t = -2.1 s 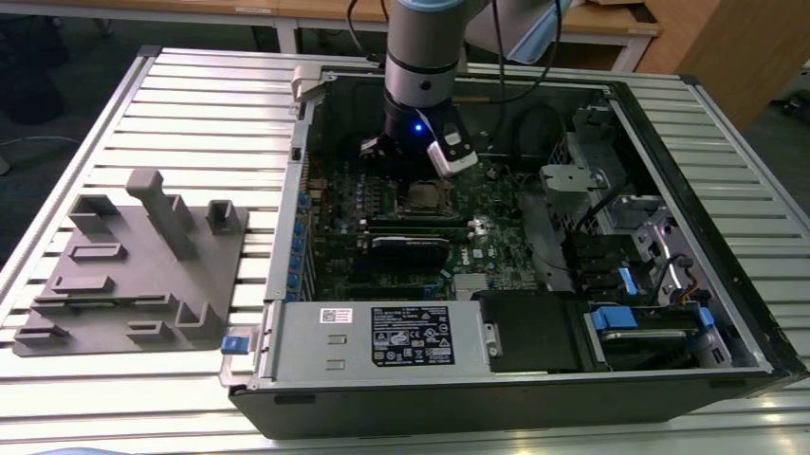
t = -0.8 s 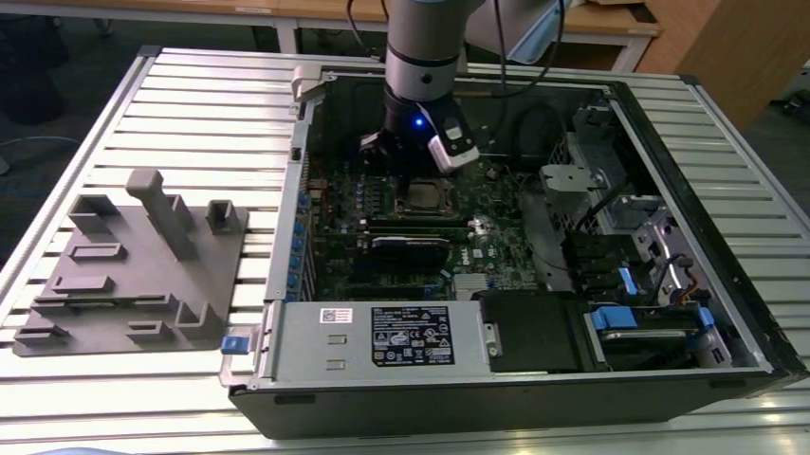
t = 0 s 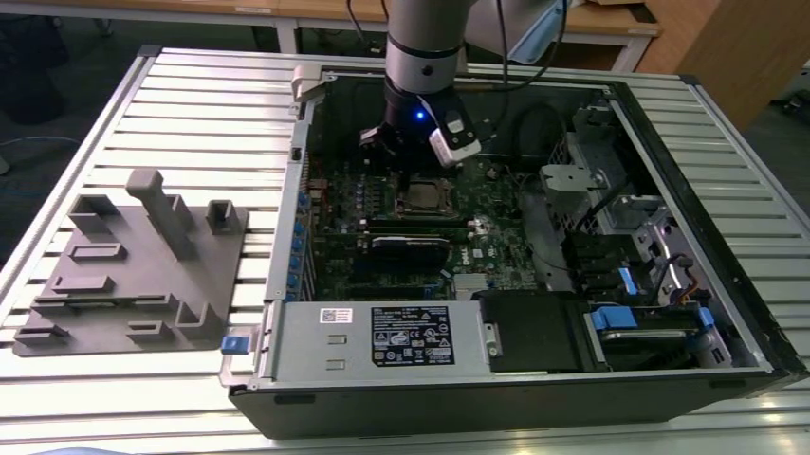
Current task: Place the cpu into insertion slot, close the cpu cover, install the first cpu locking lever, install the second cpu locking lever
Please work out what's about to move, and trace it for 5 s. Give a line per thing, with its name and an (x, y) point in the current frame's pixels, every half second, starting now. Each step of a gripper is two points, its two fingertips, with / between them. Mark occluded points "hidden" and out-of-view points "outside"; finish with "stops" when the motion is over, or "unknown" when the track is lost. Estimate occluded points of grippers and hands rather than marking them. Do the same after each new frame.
gripper: (404, 187)/(404, 187) (404, 187)/(404, 187) (407, 187)/(407, 187) (413, 187)/(413, 187) (417, 187)/(417, 187) (418, 188)/(417, 188) (421, 189)/(420, 189) stops

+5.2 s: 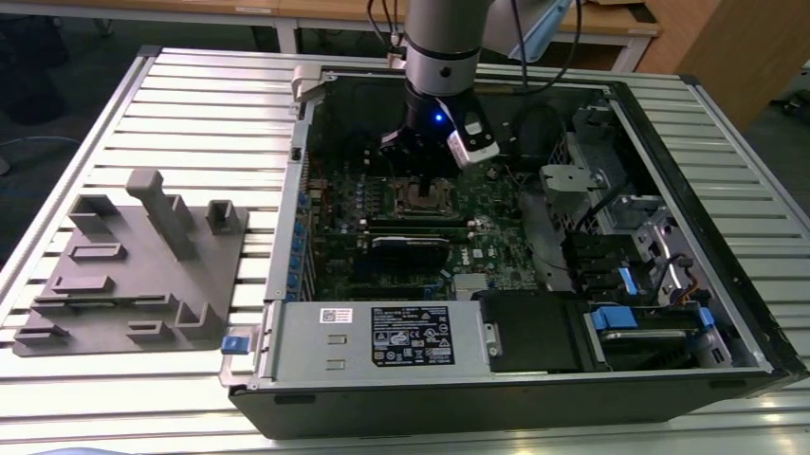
gripper: (424, 192)/(424, 192) (424, 191)/(424, 191) (425, 188)/(425, 188) (426, 184)/(426, 184) (426, 180)/(426, 179) (427, 174)/(427, 174) (427, 173)/(427, 173) (426, 173)/(426, 173) (414, 173)/(414, 173) (403, 173)/(403, 173) (394, 173)/(393, 173)

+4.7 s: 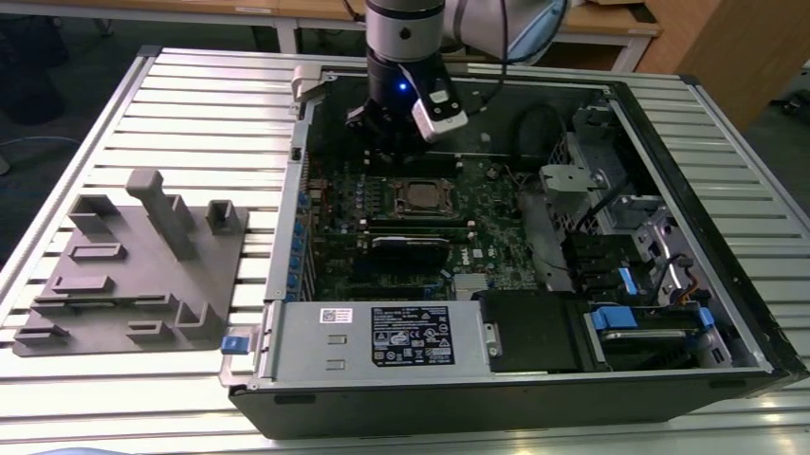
gripper: (399, 173)/(399, 173) (391, 173)/(391, 173) (388, 173)/(388, 173) (388, 167)/(388, 167) (386, 166)/(386, 166) (380, 163)/(380, 163) (380, 162)/(380, 162) (380, 155)/(380, 155) (379, 153)/(379, 153) stops

